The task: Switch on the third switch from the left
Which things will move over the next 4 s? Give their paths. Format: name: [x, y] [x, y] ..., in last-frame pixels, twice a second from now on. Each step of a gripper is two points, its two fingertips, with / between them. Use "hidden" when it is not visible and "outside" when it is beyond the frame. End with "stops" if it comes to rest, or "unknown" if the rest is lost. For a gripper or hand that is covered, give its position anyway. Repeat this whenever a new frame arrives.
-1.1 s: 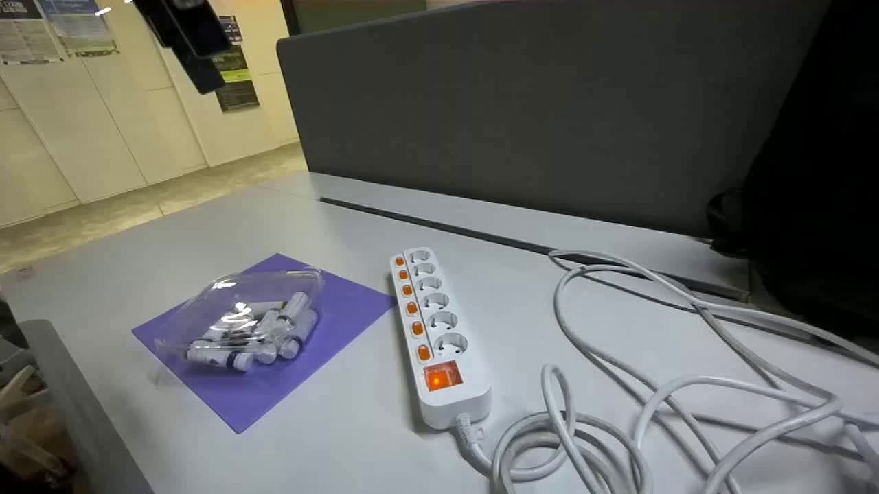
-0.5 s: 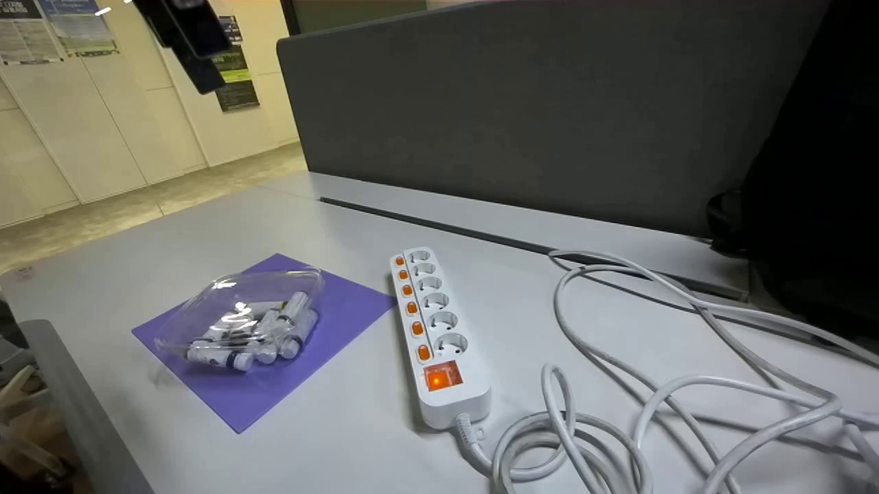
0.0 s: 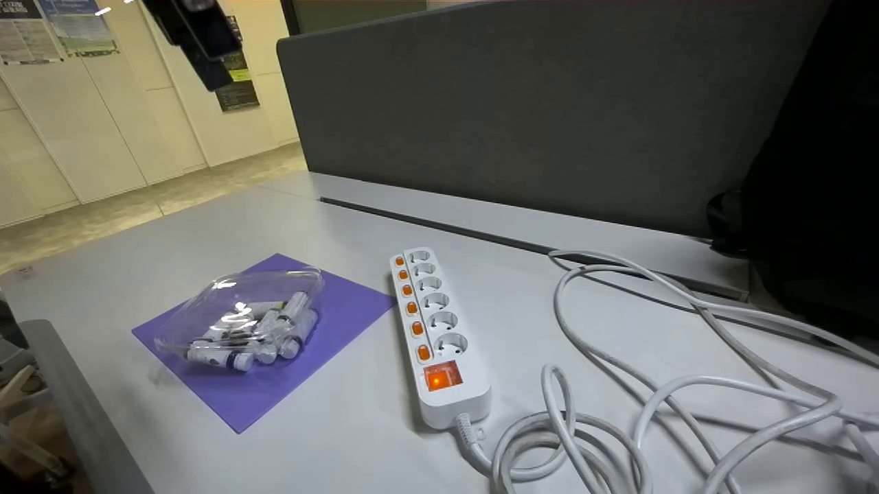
robot gripper: [220, 86]/[222, 52] [300, 121]/[317, 118] [358, 184]/[368, 187] [379, 218]/[385, 223] [376, 231]/[380, 235] [379, 266]/[382, 270] [386, 276]/[388, 280] [394, 279]/[396, 283] [402, 283]/[404, 287]

